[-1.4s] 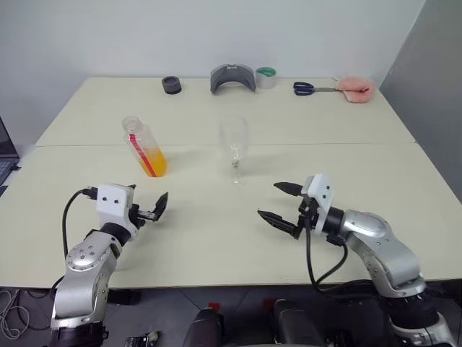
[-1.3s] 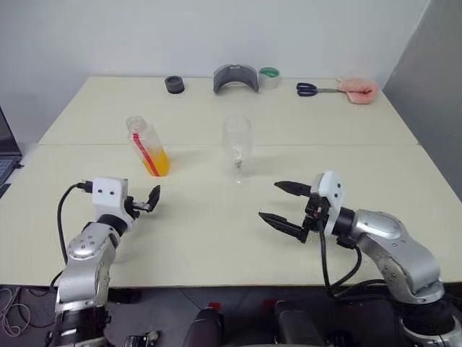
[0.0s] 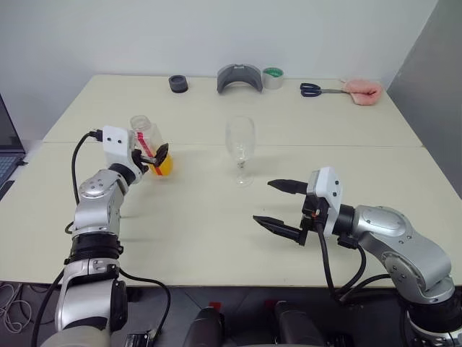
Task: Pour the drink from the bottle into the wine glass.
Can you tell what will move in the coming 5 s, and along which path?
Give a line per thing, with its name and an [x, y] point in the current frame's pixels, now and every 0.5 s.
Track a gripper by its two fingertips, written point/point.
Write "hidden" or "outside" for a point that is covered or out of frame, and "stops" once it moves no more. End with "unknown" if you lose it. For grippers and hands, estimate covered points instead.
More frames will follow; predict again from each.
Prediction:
clear juice bottle with red stripe: [152, 147] [153, 145] [189, 106] [204, 99] [213, 93] [213, 88] [214, 81] [212, 76] [209, 73] [207, 69] [206, 68]
left gripper: [131, 139]/[168, 143] [137, 137]/[162, 142] [178, 99]/[203, 108] [198, 103]/[213, 92] [211, 103]/[219, 80] [211, 98]/[218, 75] [213, 92]/[219, 68] [212, 88]/[219, 64] [210, 84]/[216, 60] [209, 81]/[215, 57] [208, 81]/[214, 57]
right gripper: [267, 183]/[253, 216] [269, 177]/[252, 210] [284, 153]/[261, 179] [282, 151]/[260, 177] [282, 149]/[260, 176] [282, 149]/[259, 176] stops

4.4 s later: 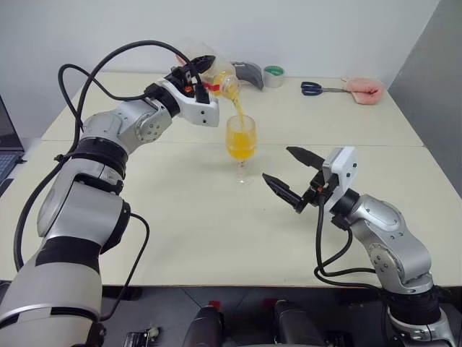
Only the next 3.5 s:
clear juice bottle with red stripe: [207, 69] [206, 68] [213, 71] [191, 84] [165, 123] [149, 150] stops
left gripper: [209, 81]/[215, 56] [208, 81]/[215, 57] [210, 80]/[217, 56] [182, 81]/[202, 82] [151, 116]/[176, 121] [134, 144]/[160, 149] [135, 157]/[164, 163] [134, 170]/[166, 176]
right gripper: [286, 148]/[262, 173] [286, 148]/[262, 173] [286, 149]/[262, 173] [275, 154]/[253, 183] [256, 160]/[238, 191] [246, 165]/[228, 197] [262, 175]/[243, 201] [292, 181]/[268, 197]

